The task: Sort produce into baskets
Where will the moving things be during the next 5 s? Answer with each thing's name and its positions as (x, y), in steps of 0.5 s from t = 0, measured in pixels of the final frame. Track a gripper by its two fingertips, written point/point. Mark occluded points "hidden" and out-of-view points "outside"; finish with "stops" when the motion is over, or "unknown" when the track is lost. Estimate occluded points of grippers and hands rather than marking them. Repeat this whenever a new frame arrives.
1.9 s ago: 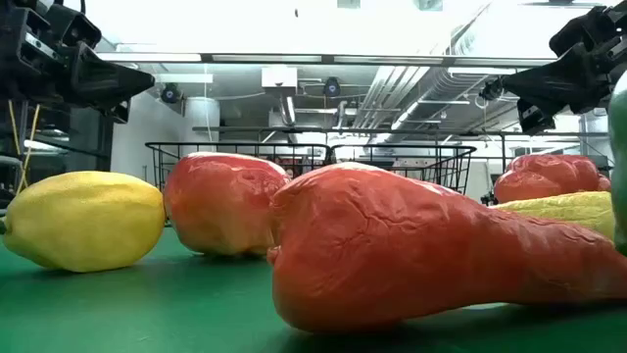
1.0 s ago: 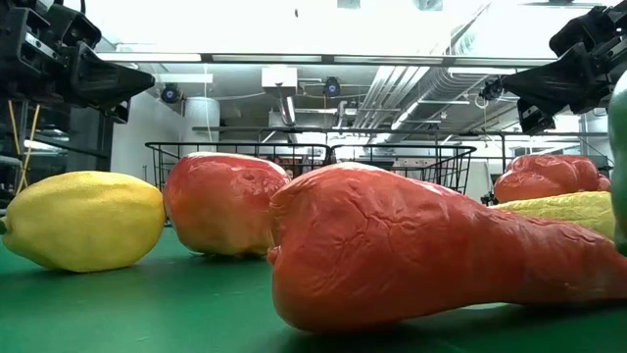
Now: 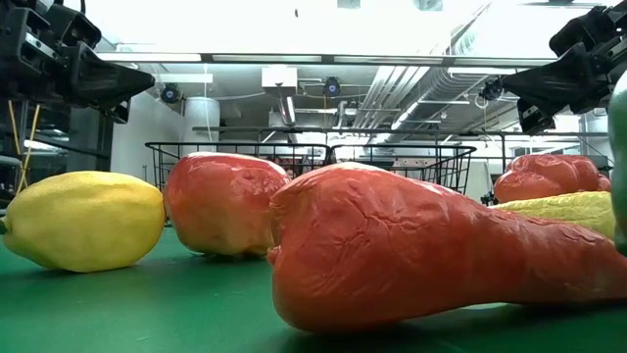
yellow lemon: (83, 222) (83, 222) (83, 222) (83, 222) (94, 221) (108, 221) (130, 206) (164, 170) (192, 140) (214, 114) (238, 189)
red-yellow apple: (228, 204) (228, 204) (228, 204) (228, 204) (236, 204) (246, 204) (261, 204) (285, 205) (301, 205) (311, 206) (312, 206)
robot's left gripper: (154, 82)/(153, 82) (152, 35)/(151, 34) outside outside (108, 173)/(120, 119) (106, 214)/(122, 193) (128, 235)/(153, 214) (148, 229)/(167, 210) outside (210, 89)/(220, 83) (164, 101)/(179, 77)

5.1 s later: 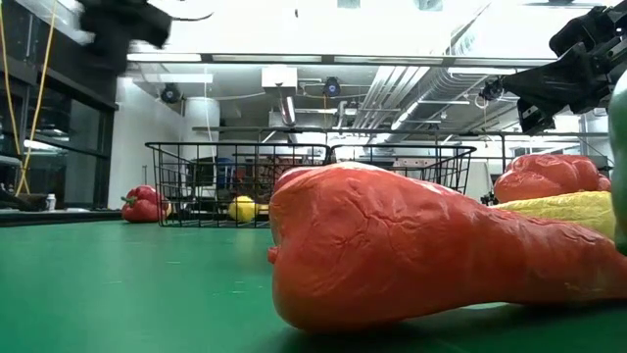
yellow lemon: (243, 209) (230, 209) (241, 210) stops
yellow lemon: hidden hidden hidden hidden hidden hidden hidden hidden hidden (22, 163) (126, 119)
robot's left gripper: (110, 101)/(124, 80) outside outside outside outside outside outside outside outside outside (197, 50)/(213, 40)

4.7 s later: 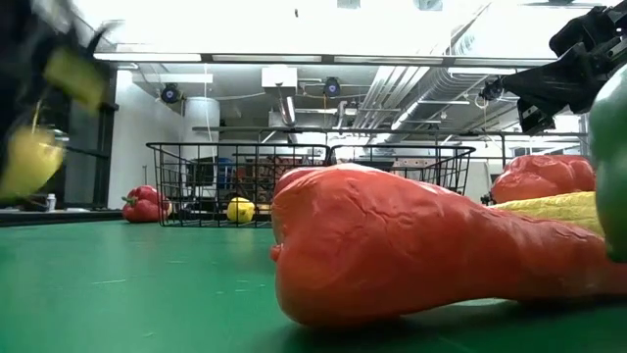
yellow lemon: (22, 163) (196, 89) hidden hidden hidden hidden hidden hidden hidden hidden hidden
robot's left gripper: (10, 183)/(7, 190) (216, 74)/(232, 68) (243, 133)/(263, 124) (165, 132)/(189, 135) (141, 164)/(169, 167) (145, 171)/(177, 170) (163, 150)/(191, 142) (124, 96)/(121, 95) (137, 156)/(127, 167) (135, 167)/(135, 168) (156, 169)/(156, 169)

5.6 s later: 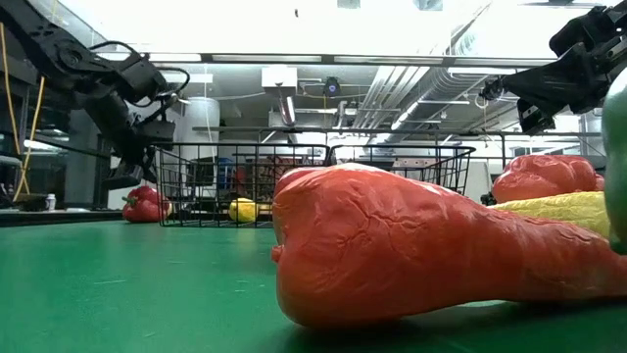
dark red bell pepper: (145, 205) (148, 205) (150, 205) (151, 205) (150, 205) (127, 203) (112, 204) stops
black wire basket: (238, 184) (244, 184) (249, 184) (252, 184) (252, 184) (251, 184) (251, 184) (254, 184) (254, 184) (250, 184) (246, 183)
black wire basket: (400, 185) (405, 185) (410, 185) (412, 185) (412, 185) (412, 185) (412, 185) (414, 185) (414, 185) (418, 185) (422, 185)
robot's left gripper: (158, 180)/(158, 180) (154, 198)/(154, 198) (162, 185)/(162, 185) (177, 175)/(177, 175) (167, 197)/(167, 197) (144, 196)/(144, 196) (155, 190)/(155, 190) (142, 153)/(142, 153) (116, 179)/(116, 179) (114, 185)/(114, 185) (146, 170)/(146, 170)

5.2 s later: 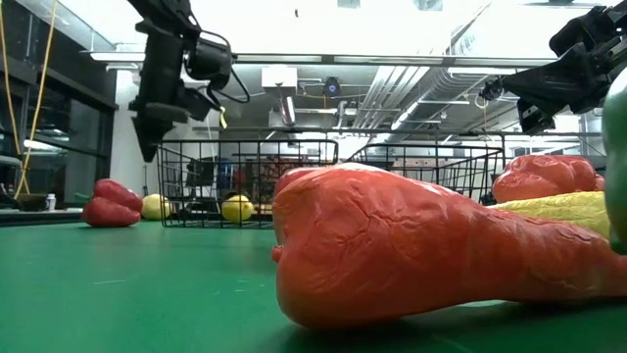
dark red bell pepper: (112, 204) (112, 204) (81, 202) (68, 203) stops
black wire basket: (245, 183) (245, 183) (232, 182) (236, 182) (239, 182) (244, 182) (252, 182) stops
robot's left gripper: (148, 161)/(148, 161) (124, 178)/(124, 178) (116, 201)/(116, 201) (139, 170)/(139, 170) (141, 170)/(141, 170) (149, 168)/(149, 168) (134, 115)/(134, 114) (93, 123)/(105, 99) (80, 171)/(96, 162) (68, 191)/(85, 193) (63, 191)/(80, 193)

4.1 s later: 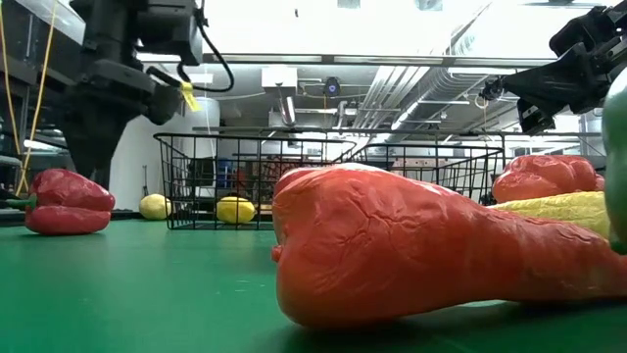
yellow lemon: (235, 211) (230, 210) (225, 210) stops
dark red bell pepper: (68, 203) (66, 201) (64, 200) (94, 168) (241, 41) (358, 70) (408, 123) (441, 200) hidden hidden hidden
robot's left gripper: (85, 179)/(104, 171) (66, 192)/(84, 194) (66, 190)/(81, 191) (58, 178)/(65, 178) (242, 39)/(250, 16) (350, 65)/(361, 46) (378, 108)/(394, 88) (323, 86)/(341, 67) (172, 151)/(203, 148) (159, 180)/(193, 179) (144, 200)/(176, 196)

